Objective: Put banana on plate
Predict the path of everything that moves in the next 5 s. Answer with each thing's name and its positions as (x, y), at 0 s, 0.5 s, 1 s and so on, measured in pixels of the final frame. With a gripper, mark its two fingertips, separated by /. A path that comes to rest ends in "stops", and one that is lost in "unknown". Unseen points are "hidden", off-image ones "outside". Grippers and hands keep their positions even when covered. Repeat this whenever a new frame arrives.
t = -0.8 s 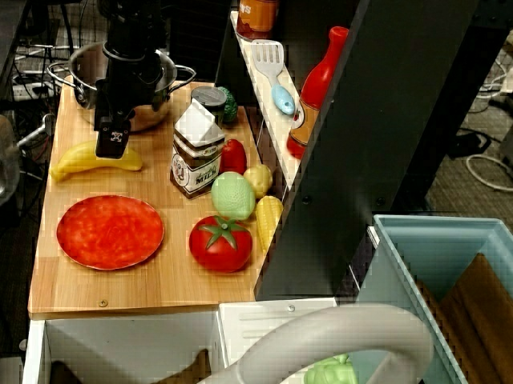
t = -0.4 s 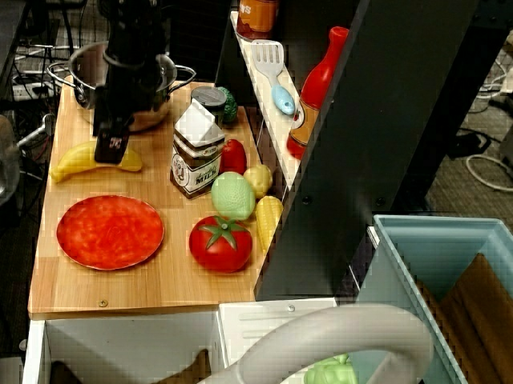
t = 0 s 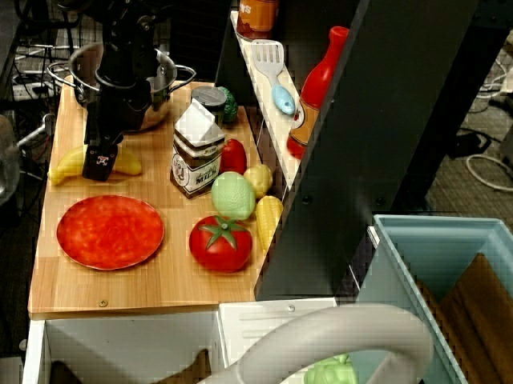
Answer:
yellow banana: (94, 162) (95, 161) (100, 152) (100, 152) (85, 167) (76, 181) (81, 199) (90, 217) (95, 227) stops
black robot gripper: (94, 179)/(97, 149) (94, 178)/(97, 152) (98, 170)/(101, 148) (98, 171)/(101, 148) (81, 187)/(86, 163) (72, 201)/(78, 176) (77, 219)/(83, 194) (87, 238)/(92, 213) (92, 253)/(97, 226) stops

